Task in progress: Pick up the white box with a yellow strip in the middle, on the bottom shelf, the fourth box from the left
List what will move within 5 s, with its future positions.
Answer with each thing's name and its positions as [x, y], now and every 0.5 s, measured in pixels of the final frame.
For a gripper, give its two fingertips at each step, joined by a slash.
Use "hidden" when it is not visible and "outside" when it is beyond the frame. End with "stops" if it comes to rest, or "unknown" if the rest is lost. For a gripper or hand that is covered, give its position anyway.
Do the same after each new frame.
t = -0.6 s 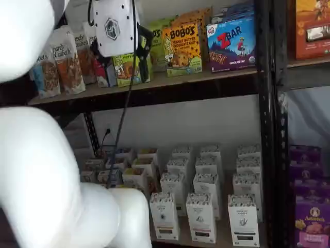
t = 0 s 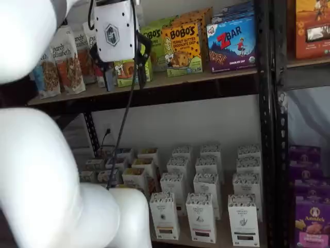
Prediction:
gripper: [111, 84]/[142, 82] [116, 105]/[144, 104] [119, 124]/[145, 123] [120, 139]/[144, 138] [118, 149]/[141, 149] [114, 159]/[137, 160] [115, 171]/[136, 172] [123, 183]/[143, 184] [130, 191]/[150, 193] [132, 197]/[152, 198] [136, 195]/[154, 196]

